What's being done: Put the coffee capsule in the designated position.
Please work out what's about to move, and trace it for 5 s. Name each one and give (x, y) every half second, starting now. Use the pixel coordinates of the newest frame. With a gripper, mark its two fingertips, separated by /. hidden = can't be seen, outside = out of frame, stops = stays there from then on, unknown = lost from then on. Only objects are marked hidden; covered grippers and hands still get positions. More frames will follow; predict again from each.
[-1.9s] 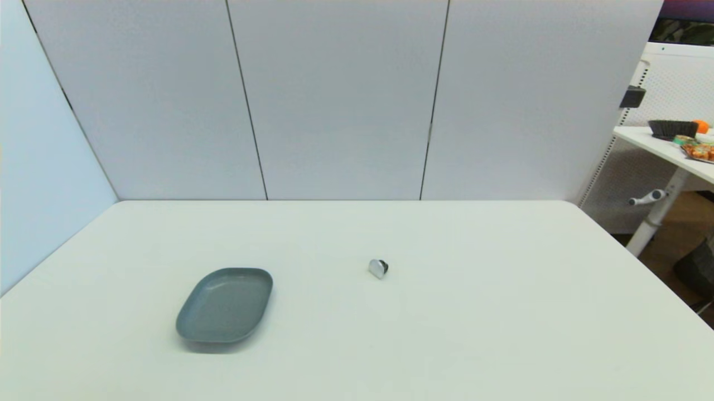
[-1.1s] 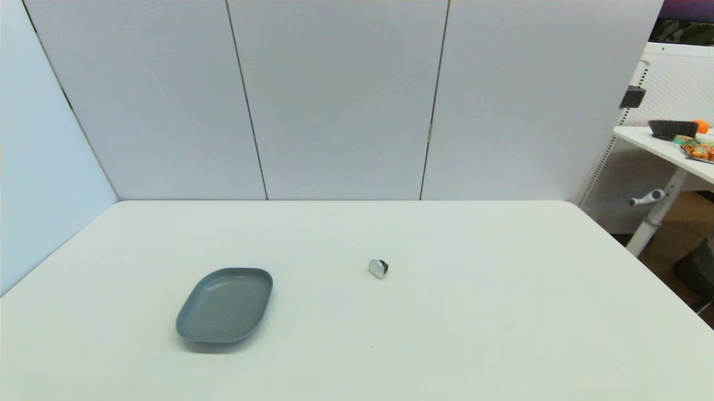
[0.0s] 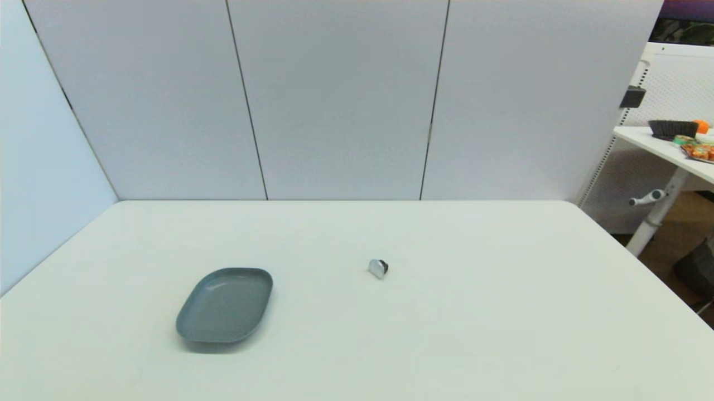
robot's left gripper: outside outside/(9, 331) outside outside/(122, 14) (241, 44)/(290, 79) (340, 140)/(378, 174) (355, 207)/(389, 240) (365, 237)/(398, 272) (366, 244)/(398, 277) stops

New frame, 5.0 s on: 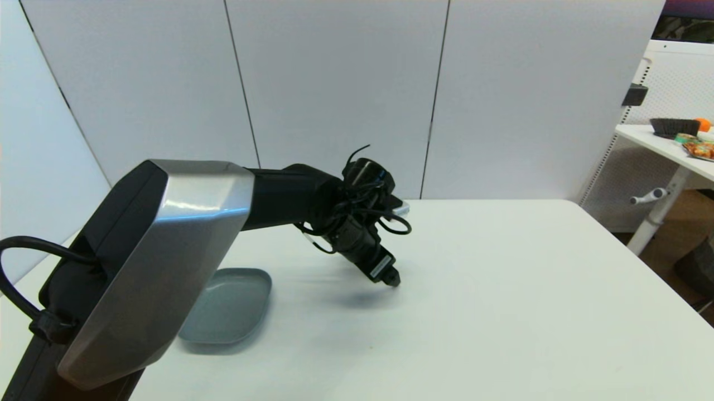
robot's left gripper: (370, 248)/(402, 280) (370, 251)/(396, 276) (378, 258)/(387, 266) (372, 237)/(381, 245) (277, 170)/(288, 177) (229, 201)/(241, 206) (240, 228)/(250, 233) (250, 231)/(260, 237) (245, 229)/(270, 243) (226, 169)/(264, 188) (95, 61)/(168, 86)

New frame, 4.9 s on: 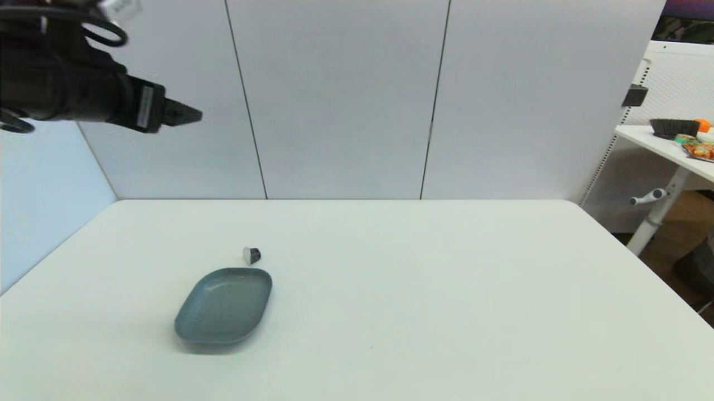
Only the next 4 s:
robot's left gripper: (144, 84)/(205, 106) outside/(53, 127) outside/(57, 335) (17, 398)/outside outside outside stops

